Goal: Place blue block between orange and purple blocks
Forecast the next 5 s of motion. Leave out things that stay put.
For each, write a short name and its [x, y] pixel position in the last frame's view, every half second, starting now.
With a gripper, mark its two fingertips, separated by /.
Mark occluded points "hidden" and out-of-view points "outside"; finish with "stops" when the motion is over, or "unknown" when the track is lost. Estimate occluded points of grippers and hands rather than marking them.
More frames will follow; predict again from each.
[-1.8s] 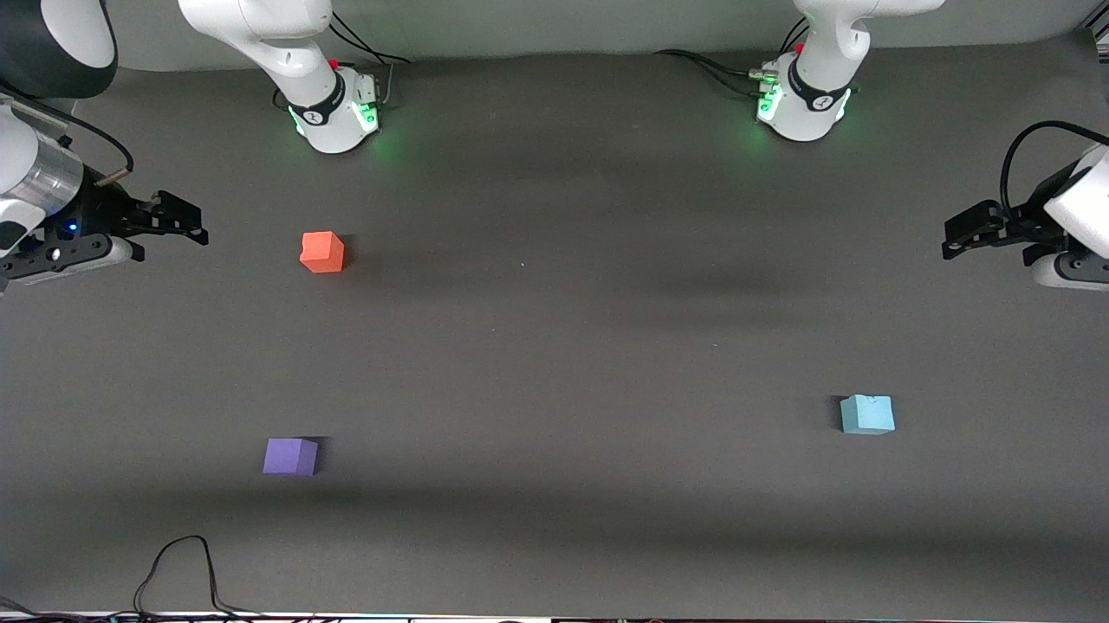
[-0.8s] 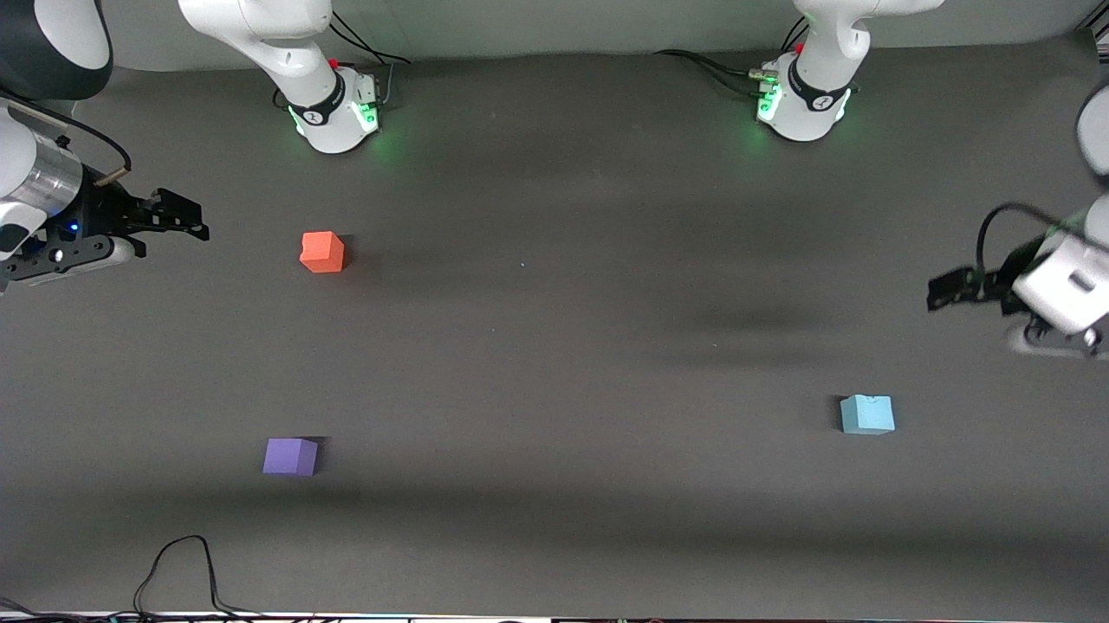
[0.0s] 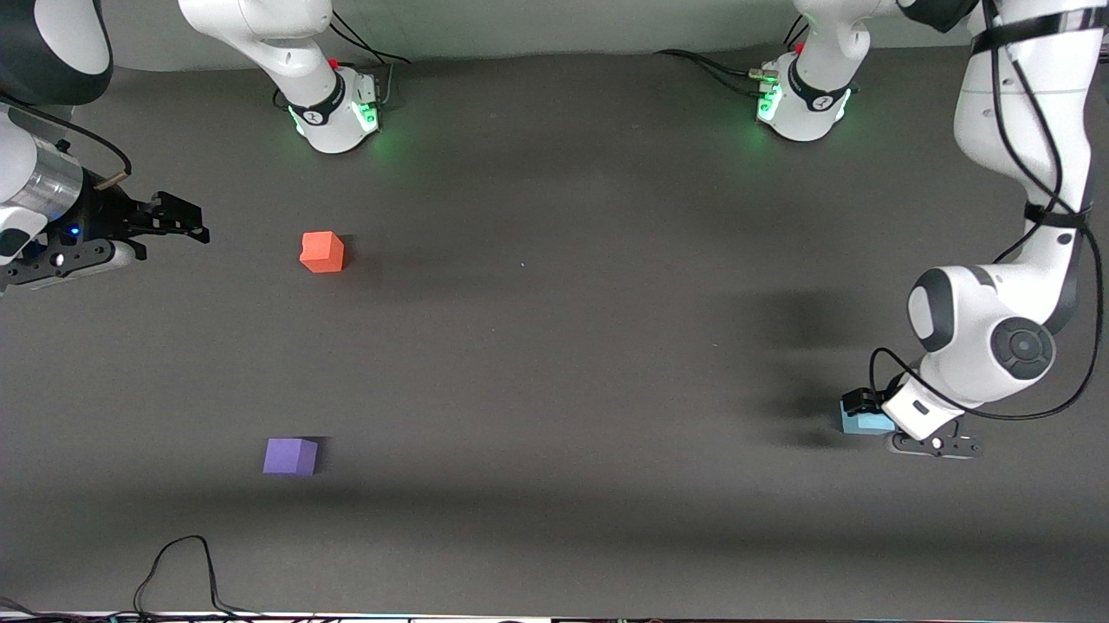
light blue block: [866, 414] [866, 414] [874, 412] [867, 401] [805, 370] [704, 344] [602, 318] [518, 296] stops
robot's left gripper: [851, 411]/[902, 415] [846, 410]/[891, 413] [854, 413]/[882, 415] [878, 403]/[908, 404] [784, 364]/[815, 363] [591, 309]/[621, 306] [502, 281]/[527, 279] [502, 290]/[529, 288] [495, 300]/[542, 295] [646, 344]/[703, 337] [863, 300]/[925, 302]
robot's right gripper: [148, 253]/[206, 238] [148, 254]/[205, 239] [147, 255]/[204, 239] [148, 255]/[205, 240] [149, 252]/[205, 237] [148, 252]/[204, 238] [148, 253]/[204, 238] [148, 253]/[204, 238] [148, 253]/[204, 237] [151, 251]/[207, 235] [243, 235]/[300, 217]

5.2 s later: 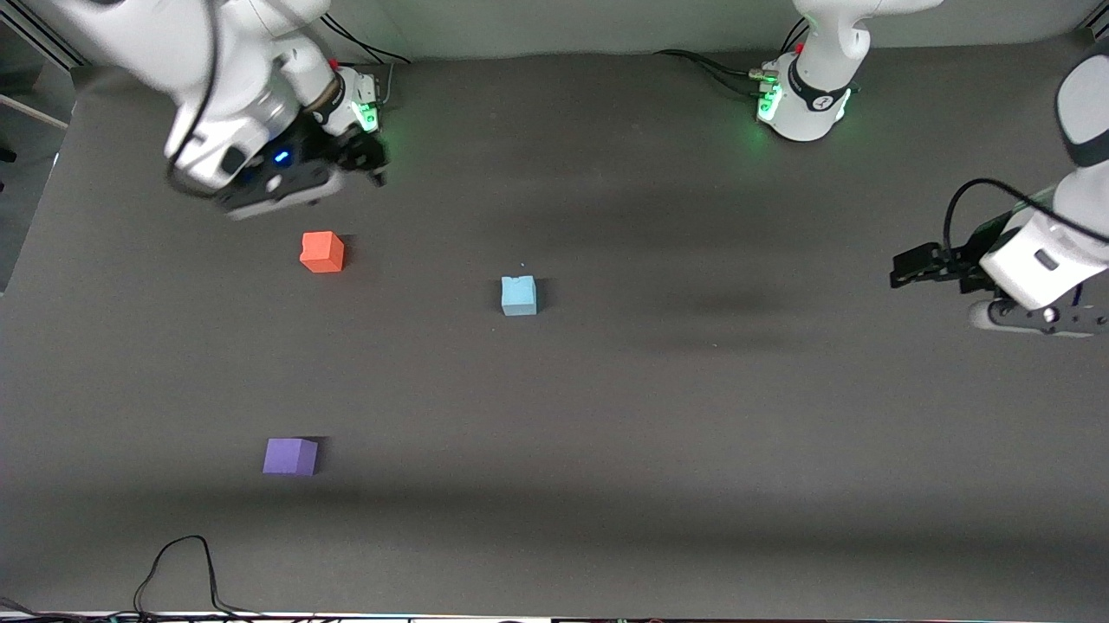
light blue block: [518, 296] [518, 296] [518, 296] [518, 296] [521, 297] [524, 297] [524, 295] [492, 280] [402, 293] [266, 328] [237, 337]
robot's left gripper: [895, 281]/[960, 286] [925, 260]/[995, 266] [944, 252]/[1016, 257] [943, 247]/[1018, 253] [947, 244]/[1023, 249] stops
robot's right gripper: [319, 197]/[380, 180] [456, 157]/[520, 149] [507, 230]/[562, 226] [498, 261]/[545, 256] [499, 279]/[543, 273] [506, 292]/[542, 286] [514, 293]/[541, 287] [479, 257]/[515, 251] [394, 286]/[431, 279] [220, 327]/[257, 315] [245, 337]/[278, 327]

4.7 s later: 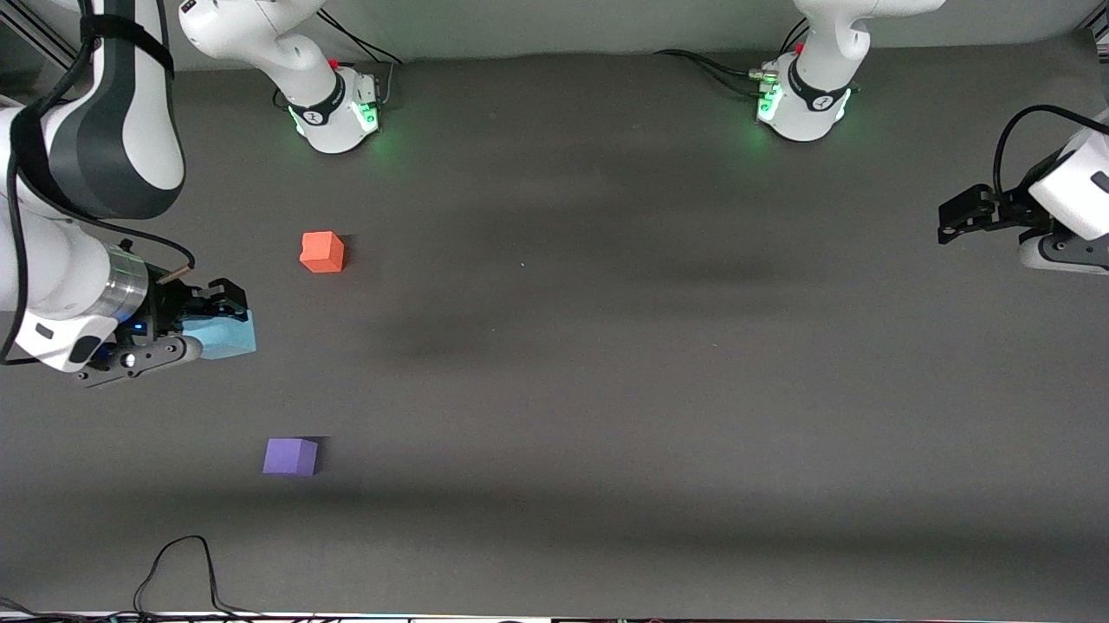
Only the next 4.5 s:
light blue block: [222, 332] [247, 340] [272, 348] [297, 356] [302, 358] [308, 358] [313, 358] stops
robot's right gripper: [210, 326]/[246, 314] [264, 347]/[294, 337] [283, 351]/[308, 343] [289, 352]/[314, 345] [284, 354]/[320, 344] [296, 353]/[336, 341] [260, 342]/[308, 328] [216, 312]/[270, 292] [202, 306]/[258, 284] [205, 273]/[263, 256]

